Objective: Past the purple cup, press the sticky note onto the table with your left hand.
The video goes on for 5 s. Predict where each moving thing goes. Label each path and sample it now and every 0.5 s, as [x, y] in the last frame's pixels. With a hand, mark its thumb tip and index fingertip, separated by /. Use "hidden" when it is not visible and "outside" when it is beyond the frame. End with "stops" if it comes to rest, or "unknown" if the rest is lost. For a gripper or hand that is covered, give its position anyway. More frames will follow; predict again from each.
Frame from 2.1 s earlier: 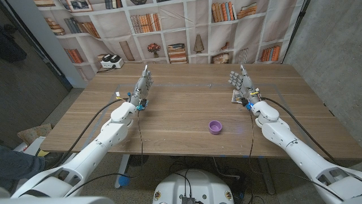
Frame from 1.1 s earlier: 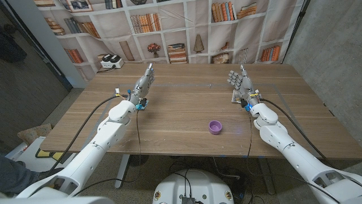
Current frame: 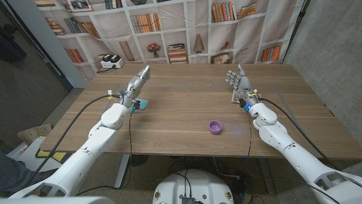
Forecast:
left robot hand: [148, 66]/[149, 69] [145, 69]/[144, 68] [144, 74]/[137, 69] [145, 77]/[135, 71] [148, 81]/[134, 73] [147, 83]/[133, 74] [147, 85]/[133, 77] [147, 87]/[134, 82] [147, 89]/[134, 85] [150, 92]/[136, 85] [154, 96]/[139, 85]

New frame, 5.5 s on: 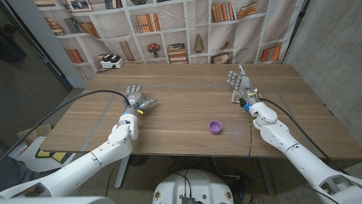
left robot hand: [157, 100]/[141, 86] [157, 100]/[141, 87] [157, 101]/[140, 88] [154, 101]/[139, 88] [154, 101]/[139, 88] [154, 101]/[139, 88] [152, 101]/[136, 89] [149, 101]/[134, 88] stops

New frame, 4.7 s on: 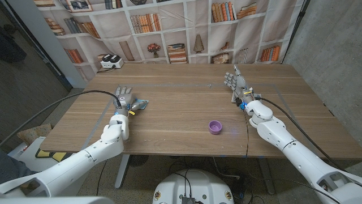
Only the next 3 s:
left robot hand: [147, 101]/[132, 88] [148, 98]/[134, 86] [149, 95]/[137, 84] [151, 91]/[140, 81] [156, 85]/[144, 76] [156, 80]/[147, 74] [154, 73]/[149, 71]

